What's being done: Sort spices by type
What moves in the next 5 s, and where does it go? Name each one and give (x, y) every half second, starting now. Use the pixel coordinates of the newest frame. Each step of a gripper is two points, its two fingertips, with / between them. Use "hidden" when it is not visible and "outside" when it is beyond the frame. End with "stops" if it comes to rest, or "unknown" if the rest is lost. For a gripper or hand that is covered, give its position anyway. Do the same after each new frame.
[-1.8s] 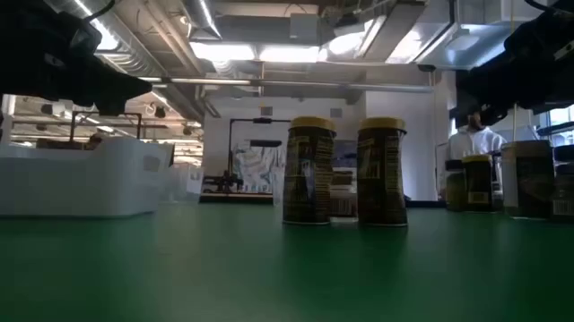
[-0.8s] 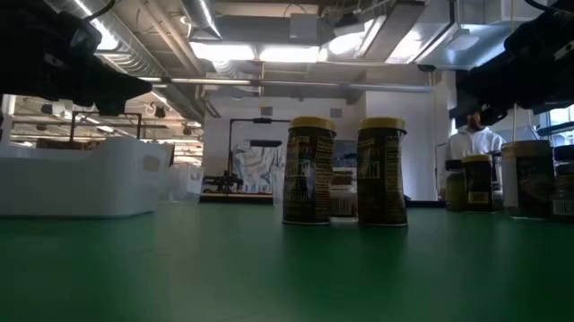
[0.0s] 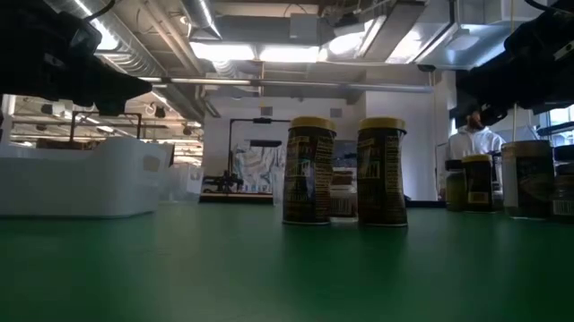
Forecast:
robot's left gripper: (148, 87)/(147, 86) (148, 87)/(147, 87) (149, 73)/(149, 72) (149, 25)/(149, 24) (195, 14)/(194, 14) (253, 8)/(252, 6) (287, 47)/(291, 28) (312, 68)/(317, 41) (315, 113)/(319, 89) (312, 133)/(318, 116) (319, 149)/(326, 137)
robot's right gripper: (460, 89)/(459, 90) (460, 89)/(459, 90) (460, 87)/(458, 88) (453, 81)/(452, 82) (454, 71)/(452, 72) (455, 50)/(454, 52) (454, 50)/(447, 61) (456, 45)/(444, 67) (454, 53)/(443, 73) stops

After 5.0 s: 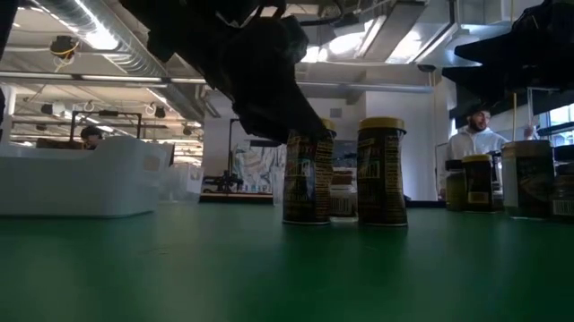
dark spice can with yellow lid: (309, 171) (288, 156) (228, 109) (181, 110) (186, 158) (182, 175) stops
dark spice can with yellow lid: (381, 172) (381, 172) (381, 172) (381, 172) (381, 172) (381, 172) (381, 172) (381, 172) (381, 172) (375, 152) (364, 115)
robot's left gripper: (319, 149)/(326, 137) (305, 130)/(308, 118) (228, 77)/(235, 73) (178, 109)/(194, 112) (183, 150)/(199, 152) (185, 147)/(204, 149) (226, 83)/(238, 71) (303, 54)/(309, 28) (382, 108)/(399, 89) (381, 137)/(397, 126) (384, 131)/(395, 124)
robot's right gripper: (456, 52)/(443, 72) (454, 55)/(443, 74) (450, 57)/(443, 76) (443, 74)/(446, 87) (443, 69)/(448, 82) (443, 70)/(447, 82) (445, 62)/(445, 77) (455, 40)/(444, 63) (462, 39)/(445, 66) (457, 46)/(444, 71) (452, 52)/(443, 76)

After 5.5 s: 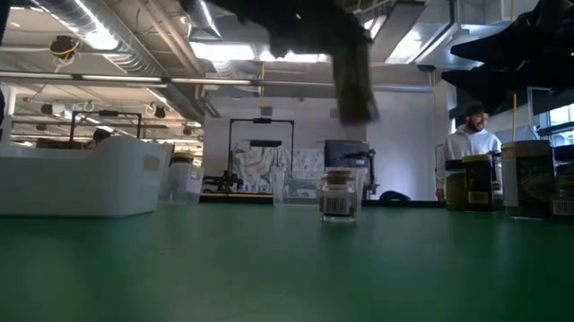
dark spice can with yellow lid: (353, 79) (243, 78) (185, 113) (176, 141) (170, 162) (167, 174) stops
robot's left gripper: (347, 45)/(357, 32) (242, 54)/(254, 56) (184, 92)/(199, 96) (172, 119)/(188, 123) (166, 150)/(182, 153) (171, 145)/(192, 149) (212, 94)/(227, 88) (268, 63)/(275, 42) (326, 108)/(342, 97) (344, 131)/(362, 124) (343, 129)/(361, 125)
robot's right gripper: (452, 51)/(443, 76) (446, 66)/(442, 87) (445, 70)/(443, 90) (444, 75)/(443, 94) (444, 75)/(443, 93) (444, 79)/(443, 97) (449, 64)/(442, 83) (459, 54)/(444, 77) (459, 63)/(444, 85) stops

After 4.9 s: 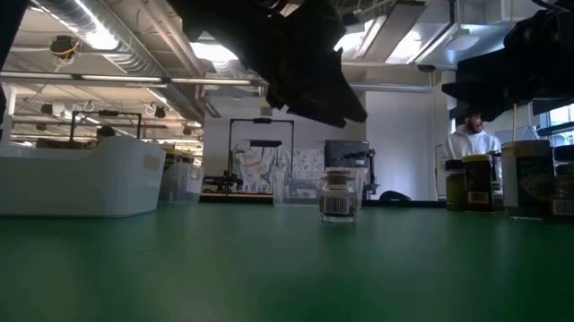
small glass jar with cork: (339, 197) (339, 197) (339, 197) (338, 181) (336, 150) (314, 139) (295, 143) (299, 155) (291, 176) (288, 179) (286, 184)
robot's left gripper: (345, 123)/(363, 118) (343, 145)/(358, 146) (345, 189)/(360, 193) (350, 187)/(357, 189) (344, 140)/(353, 140) (315, 131)/(326, 132) (294, 136)/(304, 136) (300, 151)/(310, 151) (291, 173)/(300, 175) stops
robot's right gripper: (459, 67)/(444, 89) (457, 68)/(443, 89) (456, 76)/(443, 96) (455, 80)/(443, 99) (451, 84)/(442, 102) (450, 84)/(442, 102) (450, 85)/(442, 103) (449, 90)/(442, 105) stops

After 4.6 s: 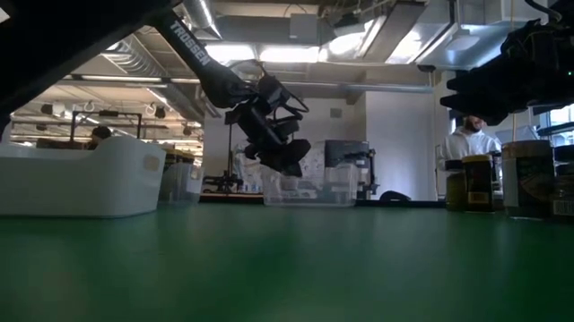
small glass jar with cork: (288, 179) (285, 186) stops
dark spice can with yellow lid: (478, 183) (478, 183) (478, 183) (478, 183) (478, 183) (478, 183) (478, 183) (478, 183) (478, 183) (476, 183) (450, 173)
robot's left gripper: (290, 176)/(300, 178) (288, 169)/(300, 171) (299, 109)/(309, 108) (282, 104)/(289, 99) (257, 123)/(261, 121) (251, 123)/(254, 124) (254, 111)/(258, 110) (253, 114)/(258, 111) stops
robot's right gripper: (449, 91)/(442, 106) (449, 92)/(442, 106) (449, 86)/(443, 101) (447, 71)/(455, 79) (435, 72)/(452, 69) (464, 132)/(482, 128) (467, 133)/(485, 128) (465, 147)/(489, 140) (466, 163)/(490, 152) (468, 173)/(487, 164) (457, 165)/(471, 160)

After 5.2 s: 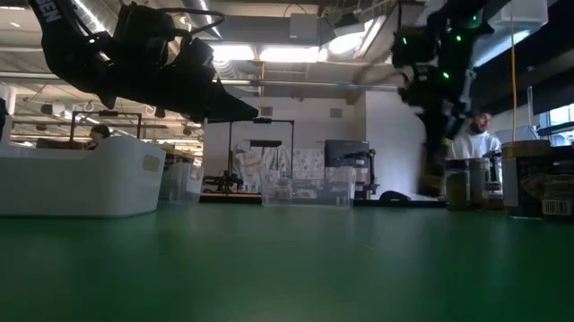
dark spice can with yellow lid: (434, 166) (369, 159) (342, 173) (332, 177) stops
robot's left gripper: (253, 116)/(257, 114) (253, 116)/(257, 114) (252, 122)/(255, 121) (254, 121)/(258, 118) (285, 107)/(290, 100) (319, 115)/(325, 108) (342, 144)/(347, 143) (341, 148)/(342, 148) (343, 146)/(344, 147) (335, 138)/(336, 139) (331, 140)/(328, 134)
robot's right gripper: (427, 152)/(438, 151) (373, 141)/(376, 145) (347, 157)/(346, 160) (335, 153)/(335, 157) (382, 116)/(380, 122) (397, 148)/(399, 149) (396, 154)/(398, 153) (394, 153)/(397, 152) (392, 151)/(395, 151) (392, 150)/(394, 151) (387, 146)/(390, 149)

